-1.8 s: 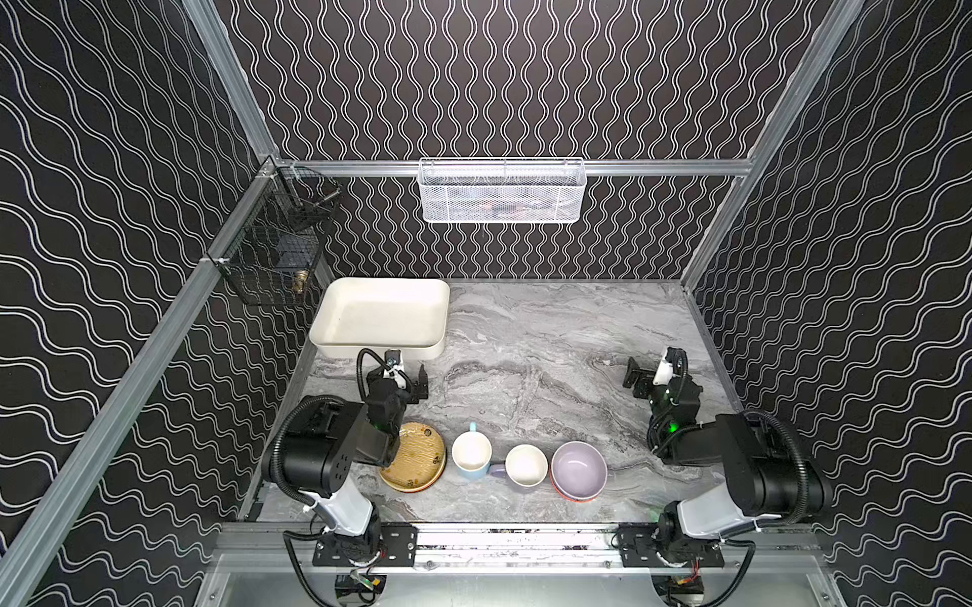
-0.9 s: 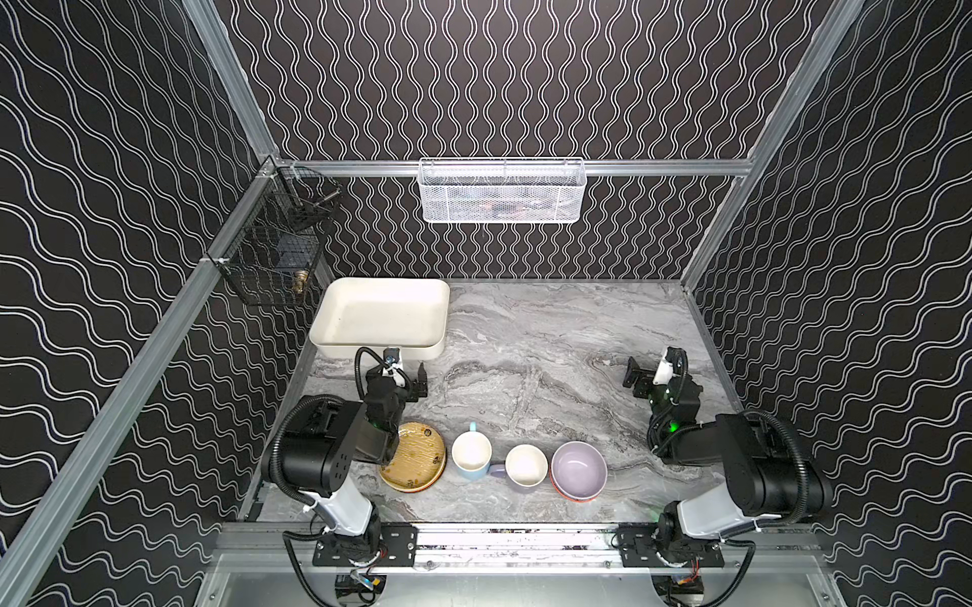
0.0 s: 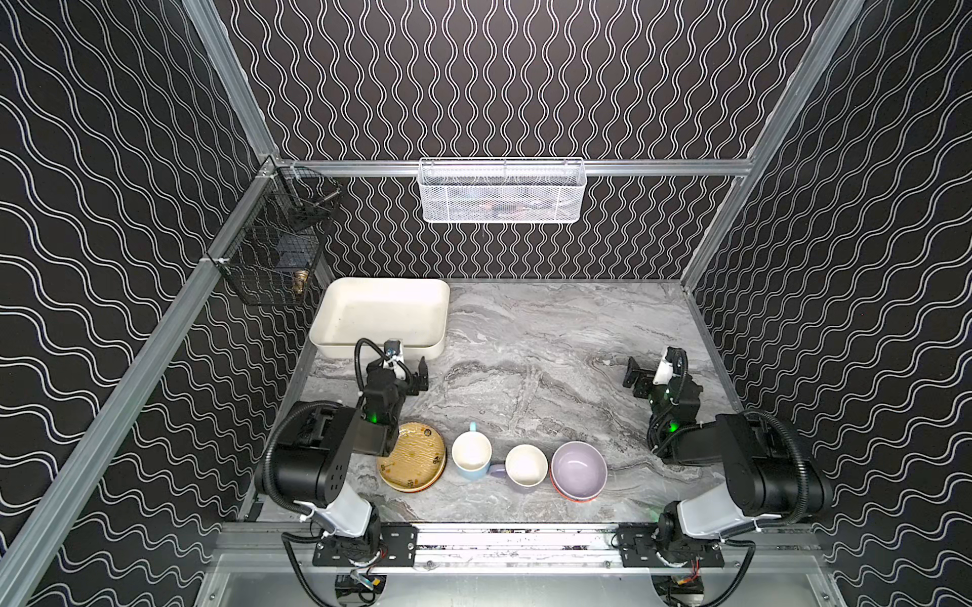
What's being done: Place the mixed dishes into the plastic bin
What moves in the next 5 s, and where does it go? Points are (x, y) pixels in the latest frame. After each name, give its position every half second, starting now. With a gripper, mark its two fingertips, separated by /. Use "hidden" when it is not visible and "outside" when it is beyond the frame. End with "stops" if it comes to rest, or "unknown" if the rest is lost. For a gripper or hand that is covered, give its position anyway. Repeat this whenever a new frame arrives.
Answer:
cream plastic bin: (380, 317) (380, 317) (380, 317) (380, 317) (383, 317) (427, 326) (471, 335) (483, 337) (483, 337) (483, 337) (496, 340)
robot's left gripper: (387, 357)/(423, 359) (385, 334)/(424, 334) (407, 309)/(429, 304) (428, 316)/(446, 313) (444, 333)/(451, 332) (489, 344)/(492, 344) (536, 355)/(541, 355) (525, 348)/(547, 348) (414, 343)/(440, 336) (392, 345)/(416, 337) (415, 353)/(431, 346)
robot's right gripper: (636, 356)/(673, 360) (654, 306)/(692, 320) (620, 289)/(653, 301) (577, 308)/(608, 313) (573, 317)/(603, 321) (585, 325)/(617, 331) (603, 335)/(638, 343) (600, 343)/(636, 352) (557, 340)/(583, 344) (544, 343)/(557, 344) (562, 343)/(571, 345)

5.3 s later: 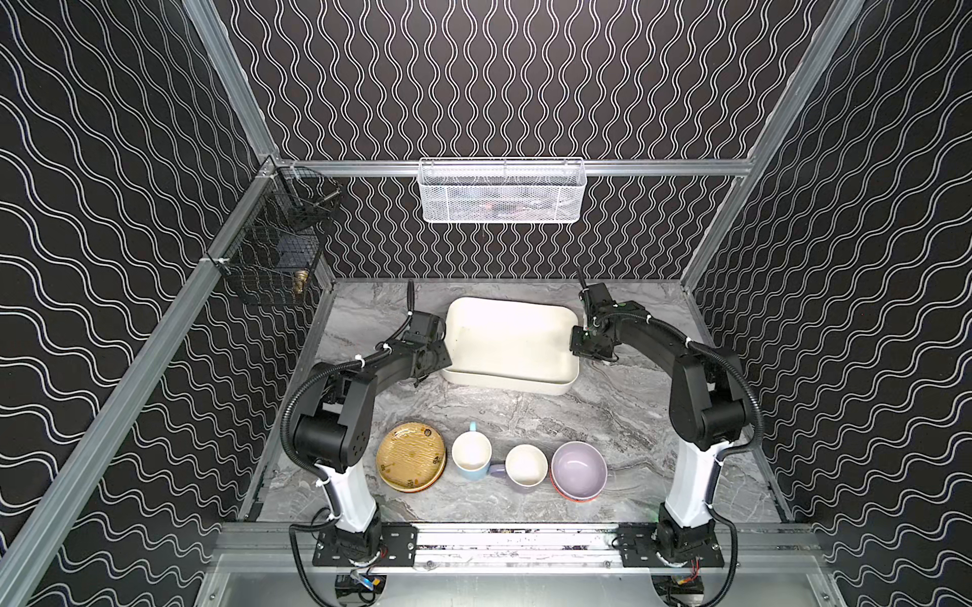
light blue mug: (472, 452) (472, 452) (472, 452) (472, 452) (474, 451) (484, 431) (493, 377) (491, 329) (539, 329) (558, 329) (563, 331)
robot's left gripper: (429, 363)/(446, 356) (429, 355)/(453, 346) (422, 400)/(449, 393) (439, 433)/(462, 431) (457, 448)/(465, 448) (462, 436)/(465, 436) (476, 352)/(480, 352) (477, 329)/(480, 329) (526, 327)/(530, 326) (543, 325)/(549, 323) (544, 320)/(558, 316)
robot's right gripper: (575, 347)/(585, 348) (576, 331)/(597, 333) (541, 378)/(564, 374) (545, 388)/(569, 384) (551, 390)/(576, 386) (556, 391)/(582, 387) (566, 389)/(590, 386) (570, 383)/(595, 381) (579, 377)/(603, 378) (585, 376)/(609, 378) (587, 377)/(611, 380)

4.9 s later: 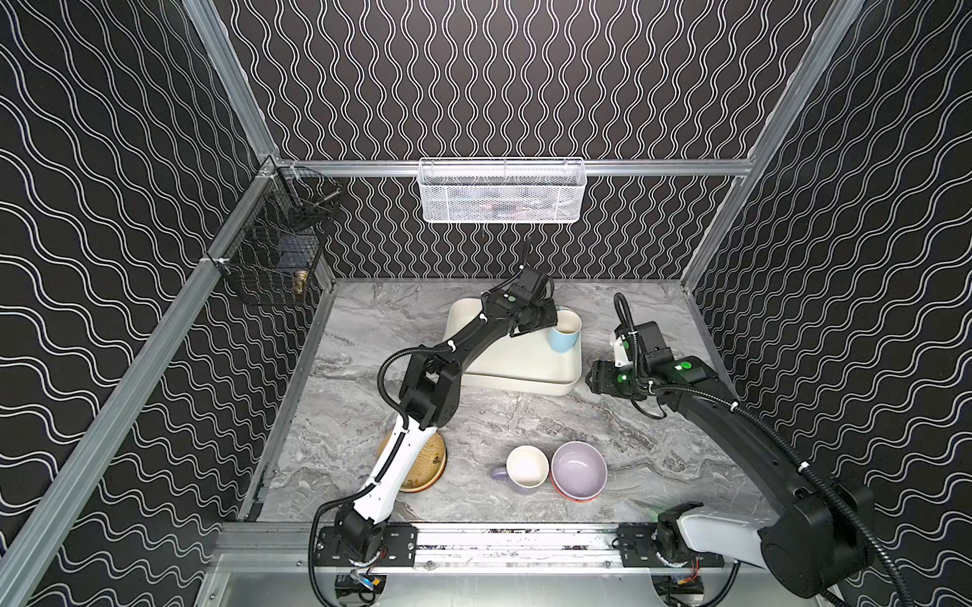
lavender mug with white interior: (524, 467) (524, 467) (524, 467) (524, 467) (516, 457) (512, 433) (541, 372) (562, 356) (560, 364) stops
robot's left gripper: (545, 320)/(557, 317) (526, 314)/(551, 308) (456, 370)/(487, 366) (435, 390)/(466, 386) (430, 400)/(461, 396) (431, 392)/(463, 389) (437, 376)/(470, 375) (433, 367)/(466, 365) (429, 371)/(460, 368) (427, 374)/(459, 370) (448, 402)/(478, 400)
robot's right gripper: (587, 377)/(611, 380) (581, 378)/(605, 380) (533, 420)/(555, 415) (531, 445)/(543, 441) (531, 450)/(536, 448) (526, 429)/(528, 429) (558, 367)/(560, 367) (581, 351)/(582, 351) (579, 361)/(581, 361) (577, 356)/(589, 356) (575, 410)/(588, 410)

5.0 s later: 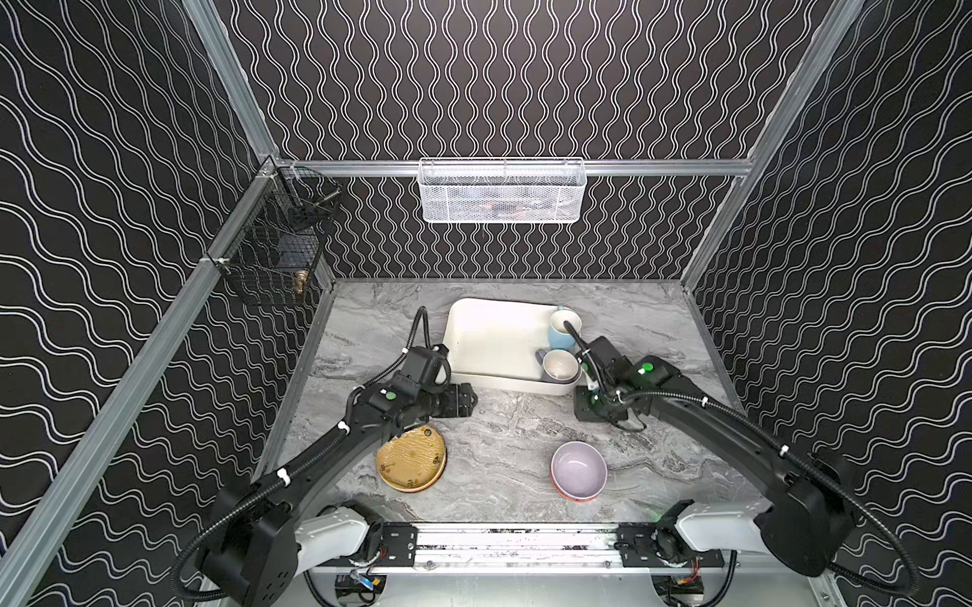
lavender bowl: (579, 469) (579, 469) (579, 469) (571, 458) (563, 441) (550, 394) (524, 335) (511, 328) stops
robot's left gripper: (448, 402)/(478, 400) (463, 415)/(493, 417) (460, 414)/(491, 416) (458, 408)/(491, 411) (449, 403)/(486, 406) (433, 395)/(471, 394) (432, 389)/(470, 388) (428, 389)/(466, 388) stops
robot's right gripper: (575, 410)/(588, 410) (587, 457)/(602, 459) (593, 465)/(601, 466) (591, 461)/(593, 461) (585, 445)/(587, 445) (574, 398)/(575, 398) (538, 327)/(540, 327) (530, 323)/(531, 323) (529, 320)/(535, 320) (531, 309)/(541, 309) (564, 393)/(577, 393)

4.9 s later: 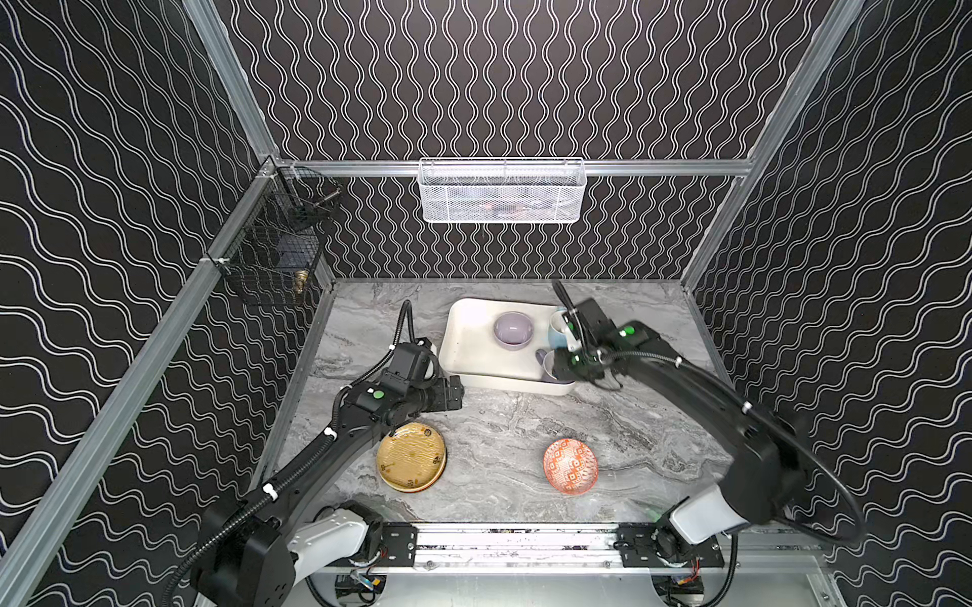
red patterned bowl: (569, 466) (569, 466) (569, 464) (561, 442) (547, 386) (527, 340) (513, 322) stops
robot's left gripper: (426, 393)/(463, 391) (425, 386)/(463, 383) (423, 387)/(461, 383) (424, 388)/(462, 385) (422, 382)/(458, 377) (420, 381)/(456, 375) (416, 384)/(452, 376) (415, 385)/(450, 376) (415, 385)/(450, 376) (426, 369)/(458, 360) (476, 332)/(502, 328)
robot's right gripper: (554, 370)/(566, 369) (585, 436)/(599, 436) (583, 453)/(591, 454) (582, 442)/(583, 443) (569, 383)/(570, 383) (551, 326)/(552, 326) (534, 314)/(535, 314) (534, 318)/(535, 318) (527, 319)/(535, 319) (537, 320)/(554, 321) (567, 368)/(586, 369)

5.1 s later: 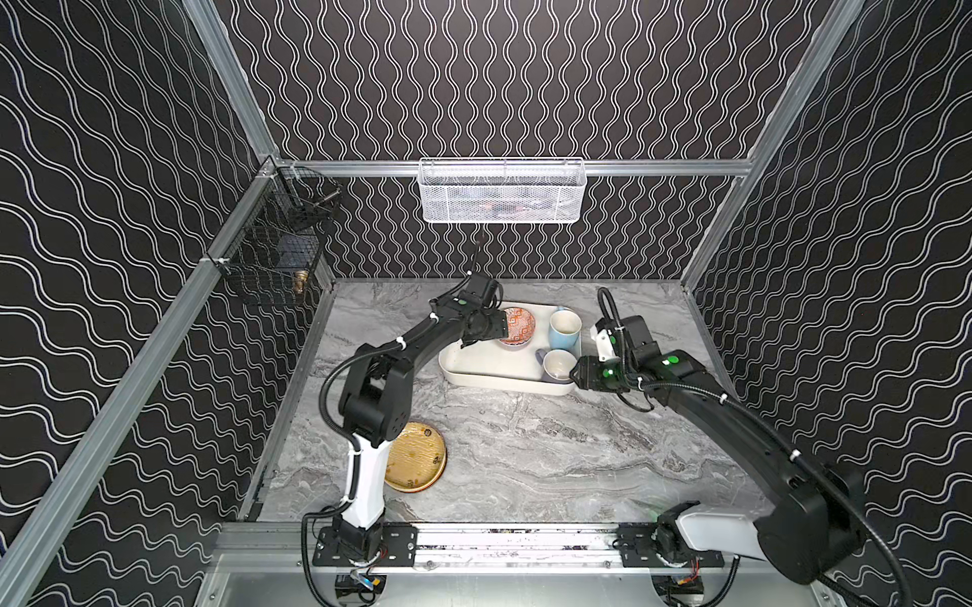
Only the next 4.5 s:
mustard yellow plate: (412, 457) (412, 457) (412, 457) (412, 457) (412, 457) (412, 457) (412, 457) (412, 457) (416, 455) (439, 445)
robot's left gripper: (480, 333)/(505, 329) (494, 333)/(515, 330) (507, 335)/(526, 332) (498, 334)/(526, 330) (433, 348)/(471, 338) (396, 404)/(432, 388) (384, 437)/(420, 415) (371, 469)/(404, 439) (386, 475)/(416, 451) (406, 465)/(435, 445)
robot's right gripper: (570, 373)/(589, 374) (573, 377)/(592, 376) (573, 381)/(592, 381) (576, 381)/(598, 381) (566, 385)/(588, 383) (531, 410)/(552, 403) (533, 425)/(553, 418) (535, 434)/(554, 426) stops

